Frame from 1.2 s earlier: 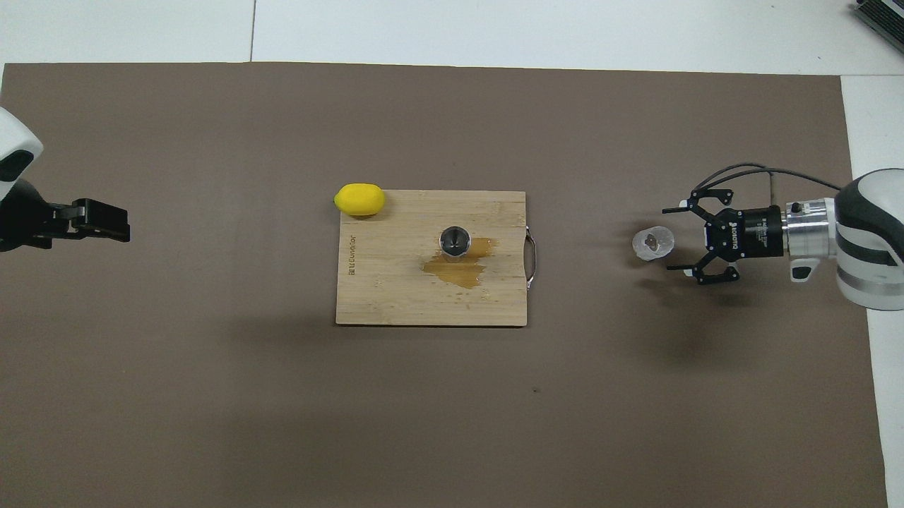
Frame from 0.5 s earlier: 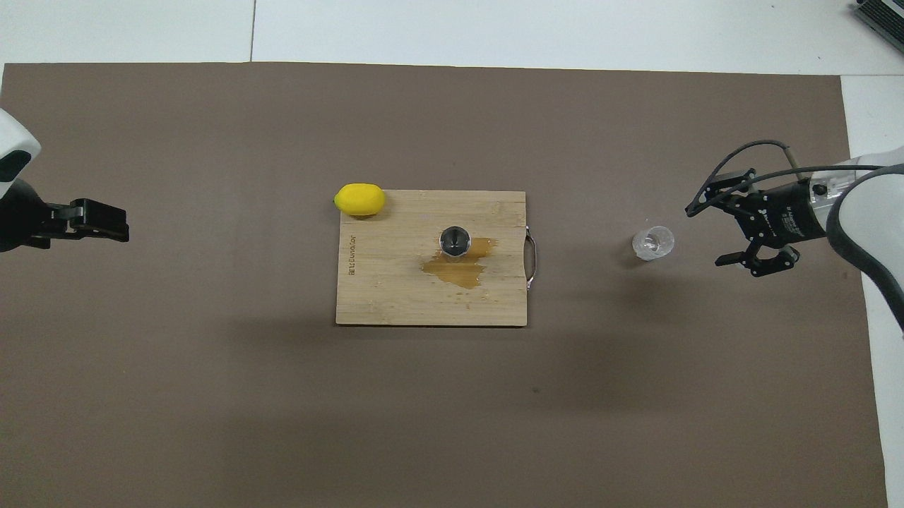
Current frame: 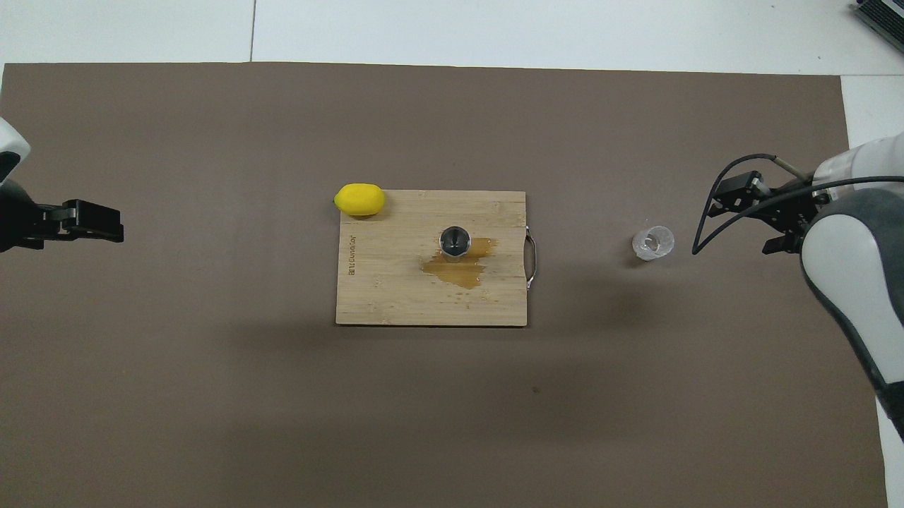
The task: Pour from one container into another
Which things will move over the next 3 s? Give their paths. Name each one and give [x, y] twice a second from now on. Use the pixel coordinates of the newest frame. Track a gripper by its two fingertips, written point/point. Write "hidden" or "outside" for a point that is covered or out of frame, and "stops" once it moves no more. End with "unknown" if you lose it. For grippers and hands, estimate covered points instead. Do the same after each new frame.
robot's right gripper: [775, 241]/[719, 212] [865, 254]/[786, 238] [882, 262]/[800, 248] [875, 266]/[794, 253] stops

